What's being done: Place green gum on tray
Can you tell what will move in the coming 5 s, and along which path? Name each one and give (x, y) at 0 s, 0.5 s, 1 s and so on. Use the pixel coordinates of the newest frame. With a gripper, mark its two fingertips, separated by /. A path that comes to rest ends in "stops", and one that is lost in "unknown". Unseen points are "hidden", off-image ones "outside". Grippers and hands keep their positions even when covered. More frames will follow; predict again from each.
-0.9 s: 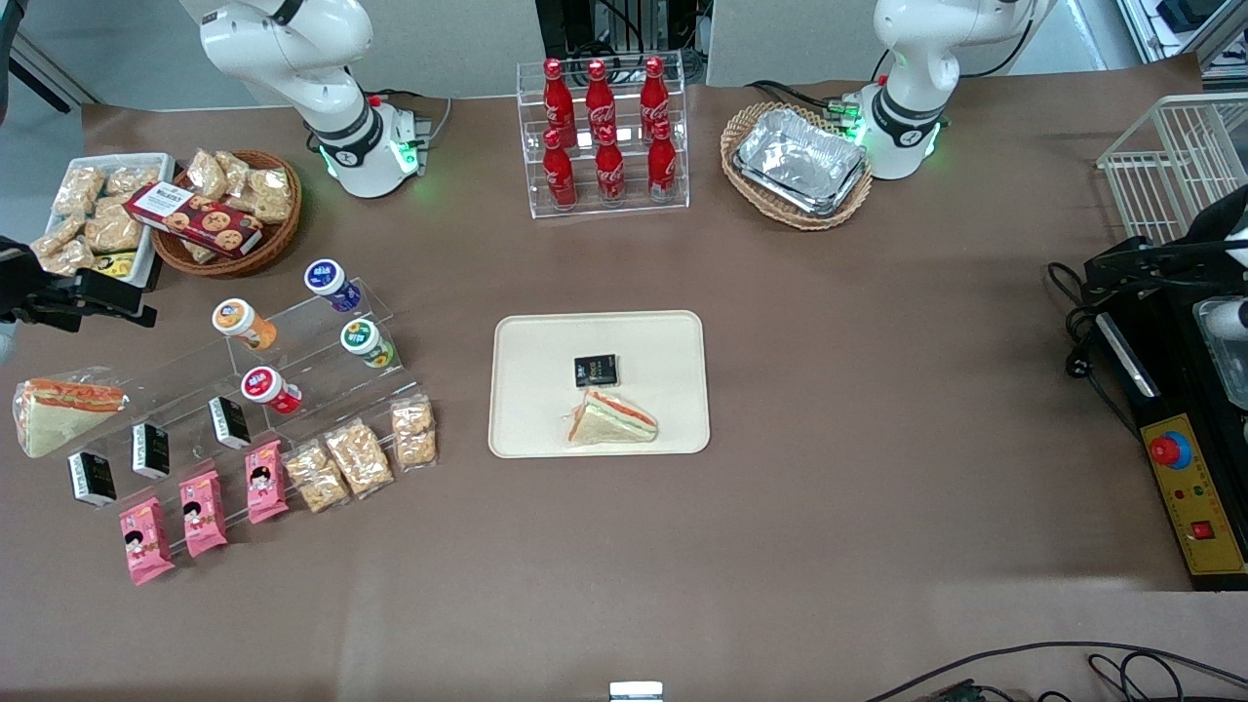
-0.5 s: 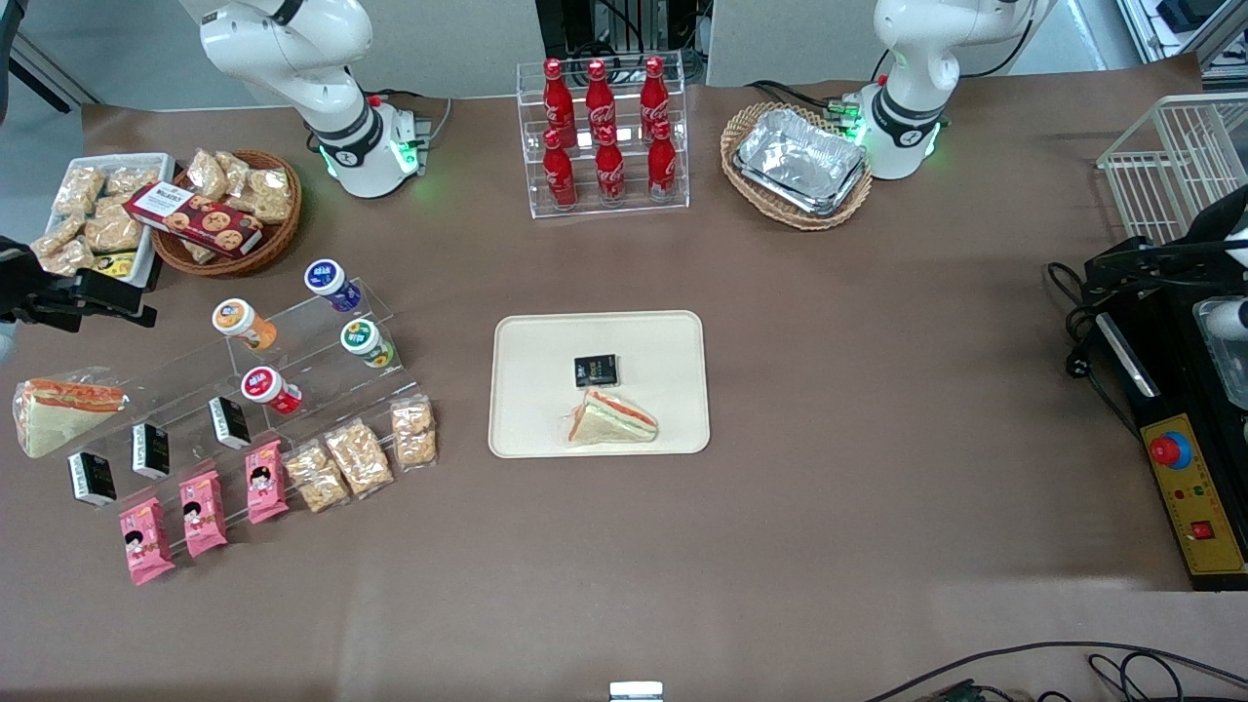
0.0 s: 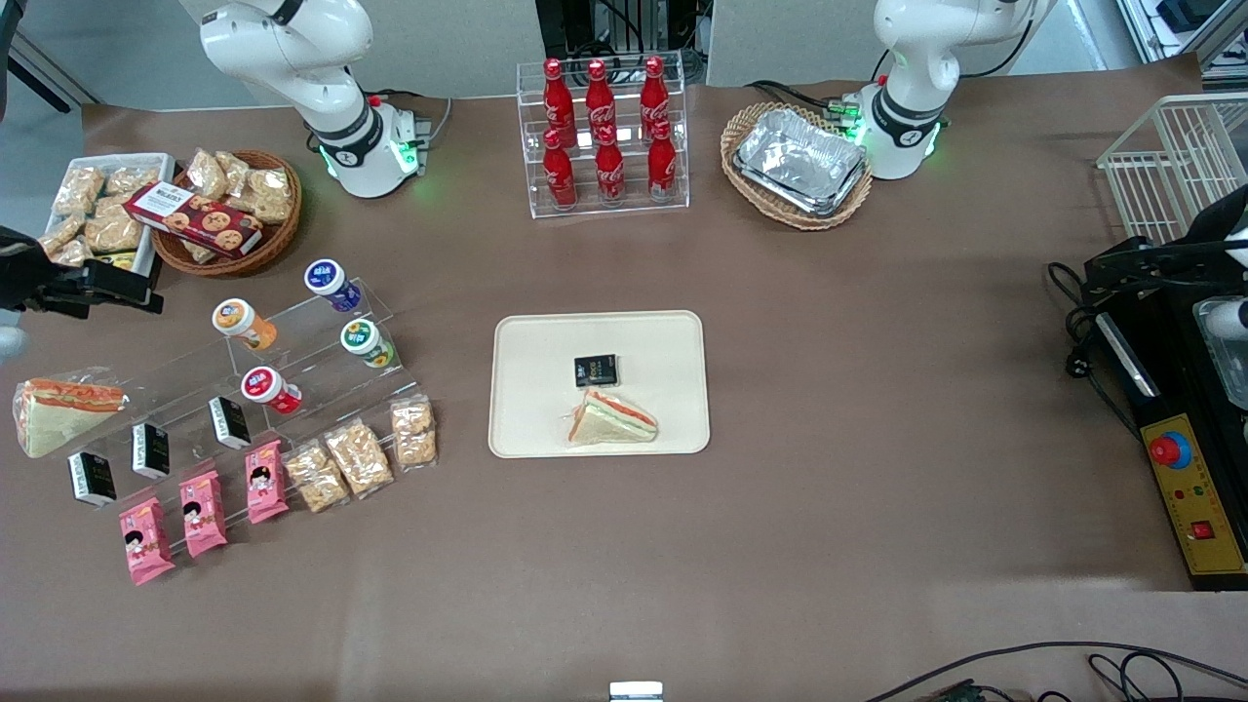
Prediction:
gripper: (94, 311)/(161, 306) (106, 274)/(171, 267) (195, 258)/(257, 247) (252, 270)/(311, 256) (265, 286)/(322, 273) (286, 302)/(340, 289) (307, 314)/(361, 301) (323, 337)/(375, 325) (338, 344)/(383, 334) (354, 343)/(386, 335) (320, 327)/(353, 318)

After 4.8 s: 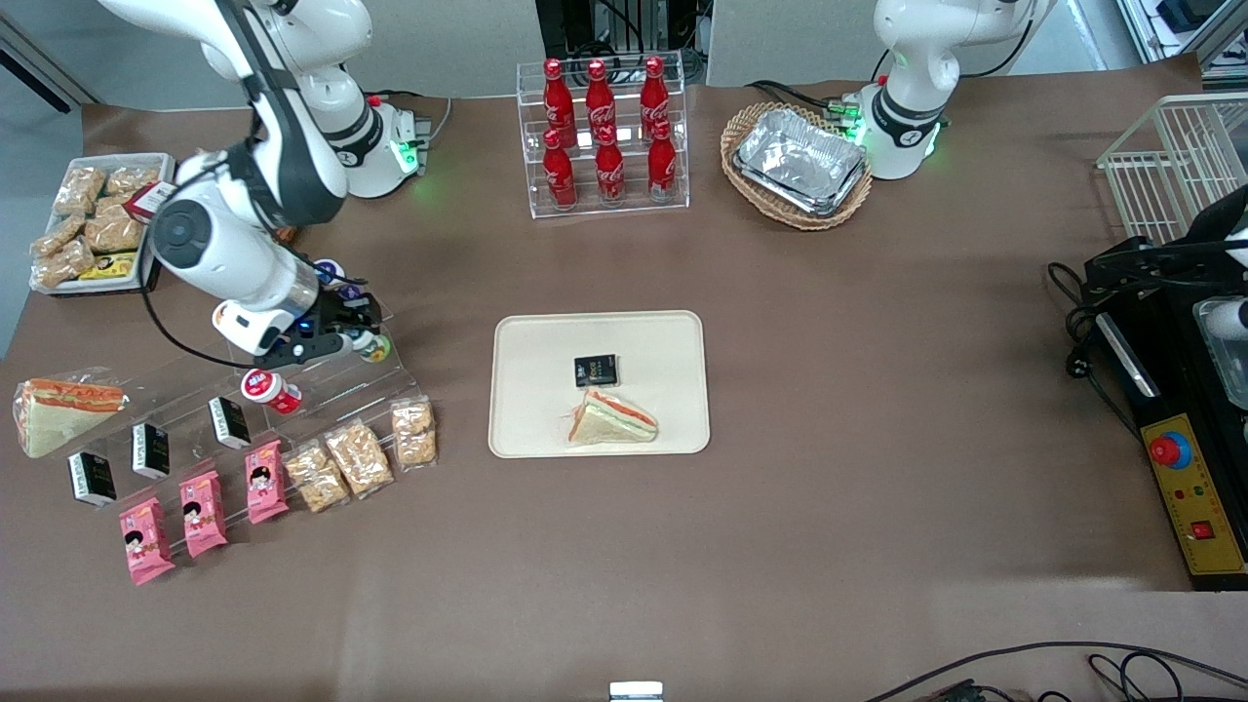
green gum bottle: (365, 341) (321, 320) (284, 300) (416, 297) (482, 330) hidden hidden hidden (523, 353) stops
gripper: (343, 338)/(375, 330) (267, 310)/(303, 299) (246, 291)/(285, 278) (390, 282)/(430, 276) (467, 321)/(502, 316) (499, 342)/(532, 338) (509, 354)/(540, 350) (507, 353)/(548, 348) (434, 372)/(487, 365) (291, 355)/(346, 351) (190, 332)/(252, 330)

